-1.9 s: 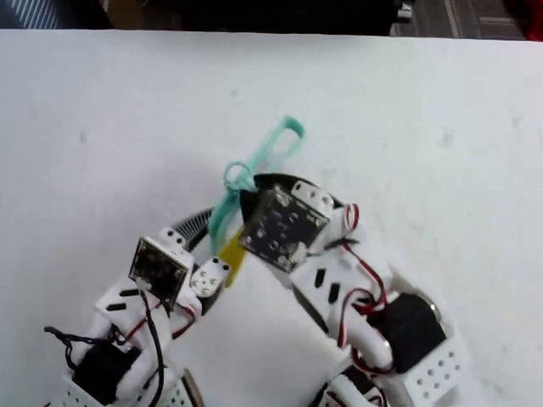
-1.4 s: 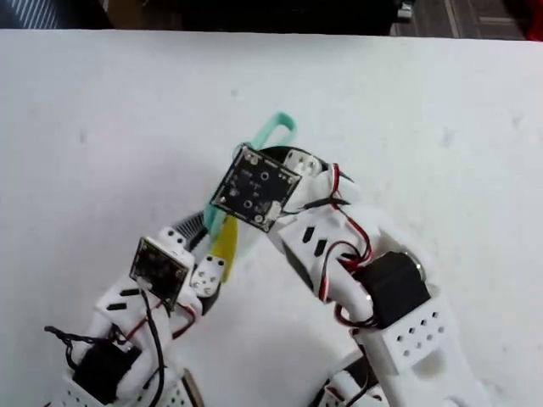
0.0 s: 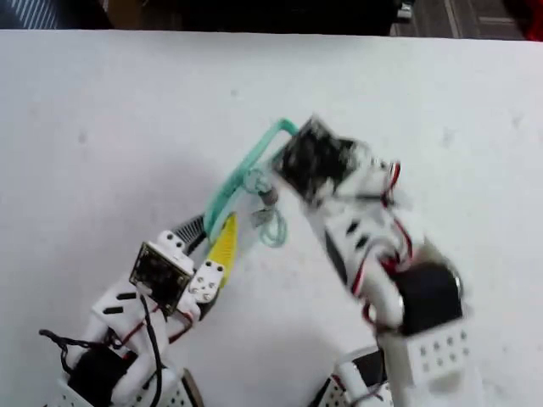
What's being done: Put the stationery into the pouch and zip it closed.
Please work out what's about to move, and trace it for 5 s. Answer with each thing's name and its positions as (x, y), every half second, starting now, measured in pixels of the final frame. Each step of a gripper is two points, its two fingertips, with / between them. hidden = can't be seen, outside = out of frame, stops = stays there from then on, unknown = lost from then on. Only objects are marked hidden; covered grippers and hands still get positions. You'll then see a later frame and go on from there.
clear pouch with teal trim: (252, 192) (252, 192) (251, 192) (251, 192) (249, 188) (247, 187) (246, 188) (246, 188) (246, 188) (247, 187) (235, 172)
brown pen: hidden hidden hidden hidden hidden hidden hidden (256, 191) (257, 190) (257, 189) (244, 182)
left gripper: (220, 209)/(234, 213) (220, 210)/(243, 218) (221, 210)/(251, 223) (221, 210)/(260, 228) (220, 203)/(244, 209) (219, 200)/(238, 202) (220, 201)/(238, 203) (220, 202)/(237, 204) (218, 203)/(234, 204) (219, 204)/(235, 205) (207, 185)/(221, 185)
right gripper: (274, 159)/(286, 150) (268, 168)/(280, 157) (261, 177)/(273, 164) (255, 187)/(267, 171) (249, 162)/(259, 152) (252, 143)/(261, 136) (260, 130)/(268, 123) (269, 105)/(275, 98) (276, 78)/(282, 72) (281, 77)/(288, 71) (362, 95)/(456, 69)

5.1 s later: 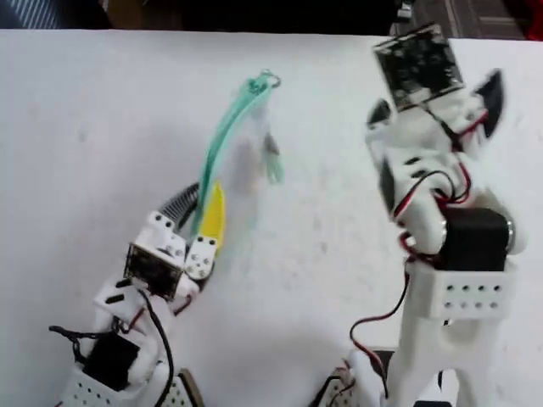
clear pouch with teal trim: (232, 169) (228, 139) (259, 152) (276, 193) (276, 218) (275, 224) (263, 223) (259, 223) stops
brown pen: (241, 180) hidden hidden (253, 186) (251, 192) (252, 195) (243, 195) stops
green and white glue stick: hidden hidden hidden hidden hidden (232, 221) (219, 219) (216, 219) stops
light blue eraser: hidden hidden hidden (240, 196) hidden (244, 205) (233, 204) stops
left gripper: (204, 181)/(217, 180) (209, 146)/(220, 156) (291, 136)/(299, 151) (318, 186)/(333, 213) (298, 205)/(314, 233) (129, 185)/(160, 190) (100, 182)/(135, 182) (92, 156)/(127, 156) (78, 122)/(113, 123) (44, 169)/(90, 166) (14, 314)/(60, 312)
right gripper: (382, 99)/(498, 69) (382, 180)/(432, 170) (389, 210)/(414, 206) (402, 216)/(420, 213) (405, 216)/(422, 214) (390, 221)/(403, 219) (355, 219)/(367, 217) (367, 194)/(380, 191) (391, 163)/(406, 159) (390, 174)/(400, 170) (444, 350)/(455, 346)

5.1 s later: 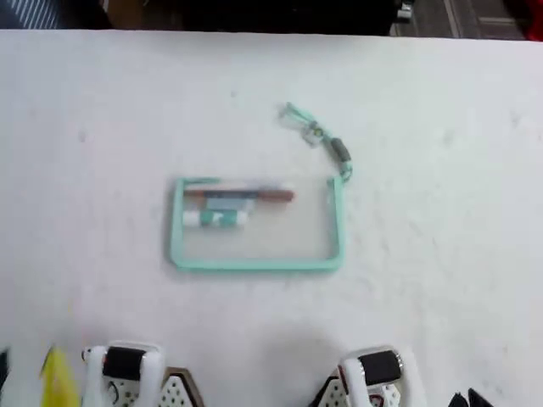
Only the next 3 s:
left gripper: (8, 347)/(53, 346) (89, 241)/(123, 244) (147, 210)/(169, 214) (165, 225)/(181, 230) (166, 255)/(182, 261) (166, 272)/(182, 277) (166, 272)/(182, 277)
right gripper: (458, 393)/(470, 388) (402, 284)/(411, 281) (356, 225)/(363, 222) (335, 221)/(342, 218) (328, 264)/(336, 258) (326, 289)/(335, 283) (326, 289)/(335, 283)

